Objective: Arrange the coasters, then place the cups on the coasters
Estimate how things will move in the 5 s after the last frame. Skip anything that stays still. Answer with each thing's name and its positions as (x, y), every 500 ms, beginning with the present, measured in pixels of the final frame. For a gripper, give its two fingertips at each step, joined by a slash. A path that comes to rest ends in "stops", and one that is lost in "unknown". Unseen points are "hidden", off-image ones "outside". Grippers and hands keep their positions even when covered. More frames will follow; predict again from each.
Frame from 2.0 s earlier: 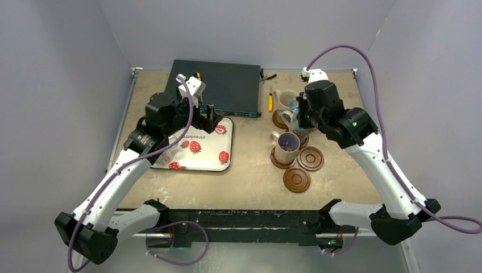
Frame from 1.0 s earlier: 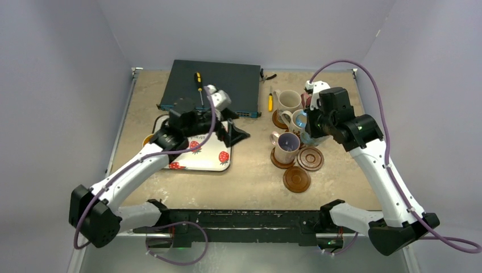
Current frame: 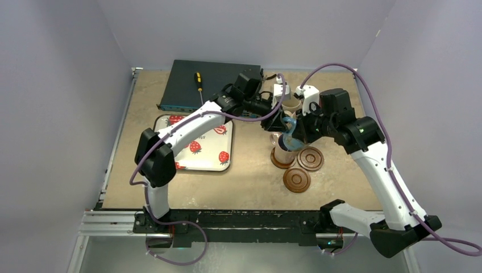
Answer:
blue mug with orange interior: (296, 136) (291, 136) (290, 134) (313, 146) (329, 153) (330, 154) (325, 156) (326, 153) stops
robot's left gripper: (289, 124)/(290, 131) (283, 130)/(283, 132) (276, 129)/(277, 131) (299, 139)/(299, 141) (318, 145)/(319, 147) (320, 145)/(320, 147) (316, 148)/(316, 150) (318, 144)/(318, 146) (318, 142)/(317, 144) stops
robot's right gripper: (294, 133)/(294, 133) (288, 131)/(294, 128) (298, 105)/(318, 101) (328, 82)/(350, 86) (345, 79)/(369, 85) (349, 77)/(373, 81) (346, 77)/(370, 81) (343, 78)/(367, 82) stops

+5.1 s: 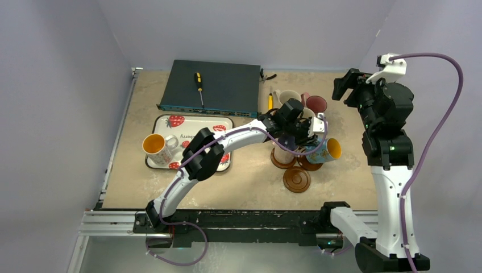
robot's left gripper: (318, 139)/(318, 144) (318, 139)/(318, 145) (319, 135)/(318, 144) (316, 130)/(316, 141) (301, 123)/(303, 134) (243, 102)/(252, 109) (218, 113)/(228, 117) stops
robot's right gripper: (340, 79)/(363, 82) (338, 80)/(361, 82) (337, 80)/(360, 83) (337, 80)/(360, 83) (330, 91)/(356, 96) (313, 113)/(332, 120) (301, 126)/(316, 136) (289, 129)/(304, 141) (287, 131)/(302, 144) stops

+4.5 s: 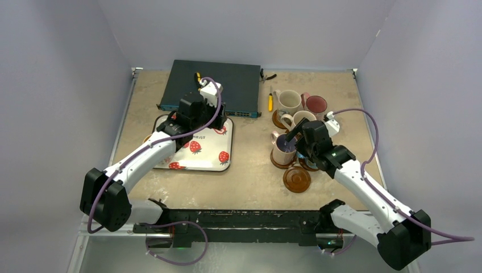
robot's right gripper: (287, 134)/(303, 147) (287, 133)/(303, 146) (288, 130)/(303, 143) (287, 129)/(302, 143) (287, 126)/(304, 138) (274, 118)/(294, 120) (265, 123)/(284, 121) (262, 127)/(279, 125) (259, 131)/(274, 128) (255, 133)/(269, 129) (254, 133)/(269, 129)

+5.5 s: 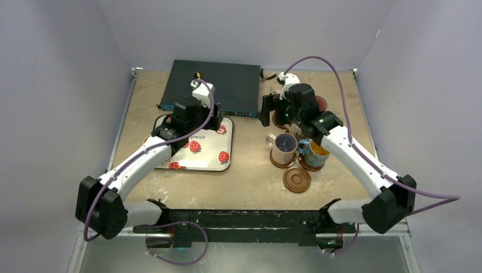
white patterned mug with orange interior: (158, 149) (158, 149) (158, 149) (165, 149) (173, 149) (189, 146) (197, 144) (199, 143) (199, 144) (199, 146) (199, 149)
robot's left gripper: (207, 113)/(221, 117) (158, 124)/(176, 119) (158, 140)/(169, 136) (169, 143)/(173, 142) (175, 144)/(175, 144) (200, 137)/(200, 137) (206, 132)/(218, 128) (192, 115)/(208, 115) (197, 126)/(210, 131) (199, 129)/(209, 133) (198, 133)/(209, 137)
robot's right gripper: (259, 115)/(280, 110) (294, 105)/(315, 106) (291, 111)/(311, 111) (289, 111)/(309, 110) (289, 113)/(309, 112) (288, 114)/(308, 113) (288, 115)/(307, 114) (285, 116)/(305, 115) (284, 118)/(303, 116) stops

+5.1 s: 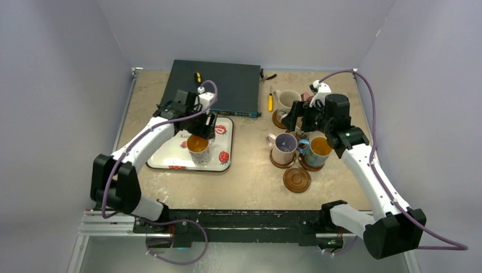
white patterned mug with orange interior: (200, 149) (196, 147) (191, 146) (190, 147) (190, 148) (190, 148) (192, 149) (194, 149) stops
robot's left gripper: (202, 131)/(214, 136) (201, 131)/(208, 134) (179, 127)/(185, 128) (166, 130)/(179, 129) (170, 144)/(182, 142) (178, 145)/(179, 145) (179, 146)/(179, 146) (191, 142)/(191, 142) (175, 134)/(186, 129) (178, 146)/(184, 143) (184, 147)/(184, 147)

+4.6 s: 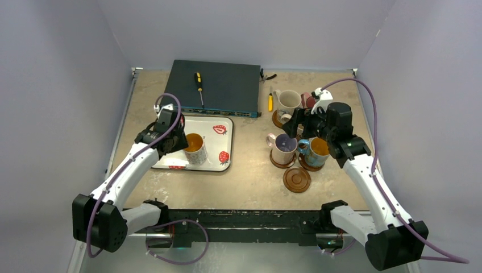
white patterned mug with orange interior: (194, 149) (197, 148) (205, 148) (212, 148) (213, 148) (214, 148) (215, 147) (215, 147) (215, 146) (227, 150) (255, 165)
robot's left gripper: (179, 146)/(184, 144) (184, 147)/(184, 147) (195, 149)/(195, 149) (199, 148)/(202, 146) (194, 131)/(205, 130) (203, 131)/(209, 134) (210, 136)/(212, 137) (210, 140)/(211, 141) (206, 141)/(206, 141) (215, 140)/(216, 140) (249, 161)/(249, 161)
robot's right gripper: (284, 125)/(302, 122) (284, 126)/(302, 122) (283, 128)/(301, 124) (283, 128)/(301, 124) (284, 128)/(302, 124) (284, 128)/(302, 125) (284, 128)/(302, 126) (284, 127)/(302, 124) (284, 125)/(302, 123) (286, 119)/(305, 118) (296, 98)/(316, 100)

